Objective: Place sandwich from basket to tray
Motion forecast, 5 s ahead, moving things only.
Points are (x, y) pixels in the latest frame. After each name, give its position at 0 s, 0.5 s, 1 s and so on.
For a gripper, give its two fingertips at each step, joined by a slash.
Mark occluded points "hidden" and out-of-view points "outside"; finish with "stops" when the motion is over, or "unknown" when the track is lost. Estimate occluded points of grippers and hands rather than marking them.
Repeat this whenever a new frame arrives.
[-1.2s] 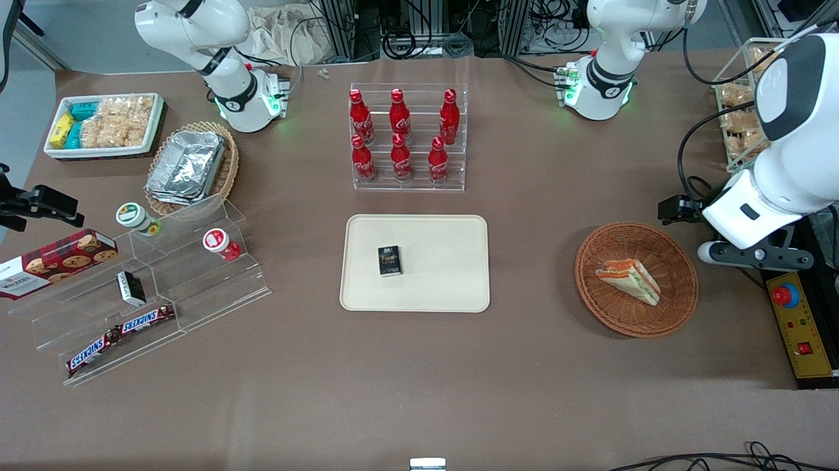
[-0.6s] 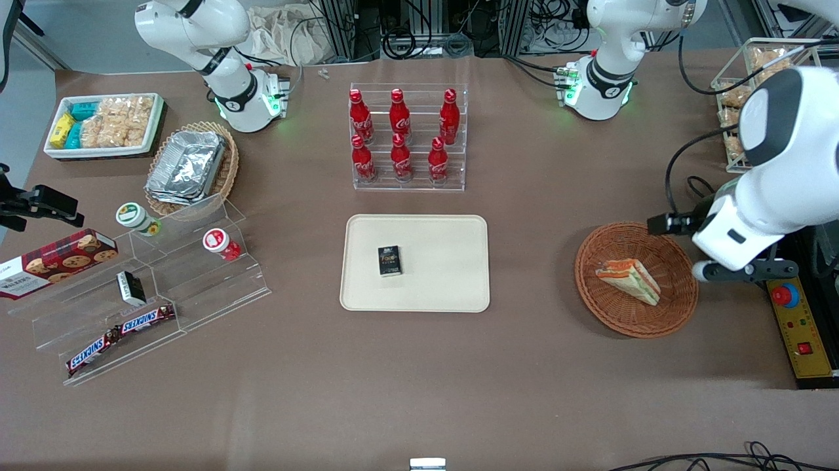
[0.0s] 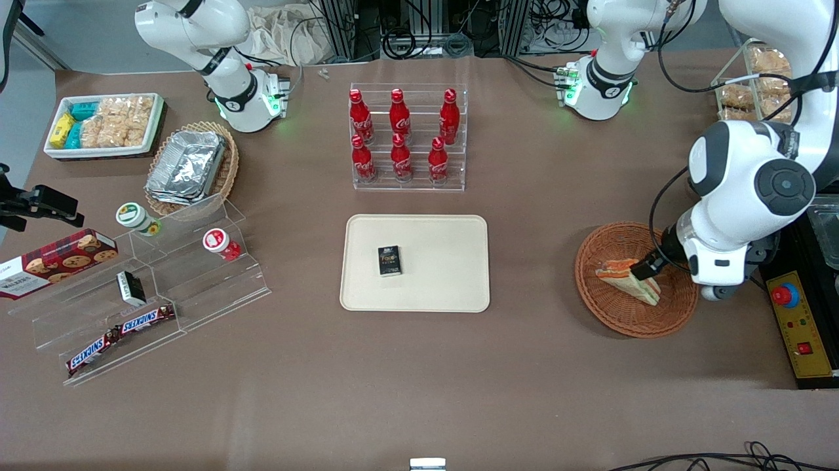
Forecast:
wrapped triangular sandwich: (631, 280) (631, 280) (631, 280) (631, 280) (631, 280) (635, 271) (593, 255) hidden hidden (455, 282) (450, 279)
gripper: (642, 277)/(669, 249) (651, 289)/(661, 254) (645, 295)/(653, 260) (639, 297)/(646, 264) (632, 292)/(637, 271) (644, 279)/(648, 268) (596, 259)/(603, 254) (498, 243)/(507, 242) (452, 277)/(459, 277) (446, 277)/(452, 277) (435, 280)/(462, 276)

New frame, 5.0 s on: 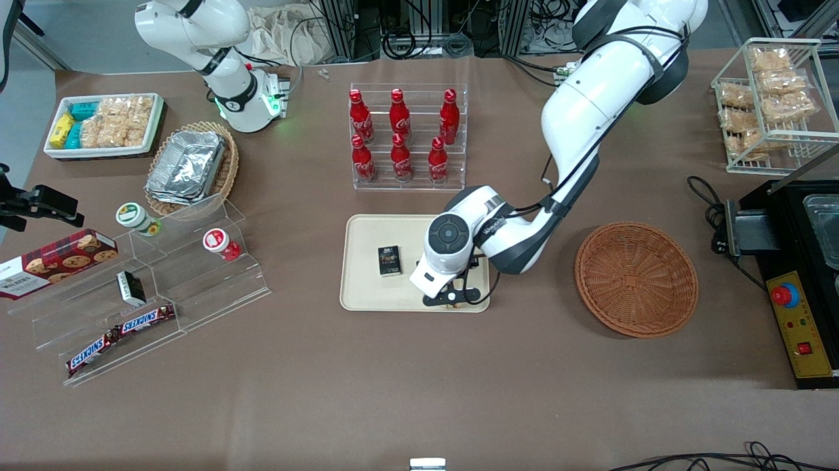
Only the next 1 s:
gripper: (435, 278)/(460, 275) (479, 290)/(519, 277) (513, 277)/(556, 268)

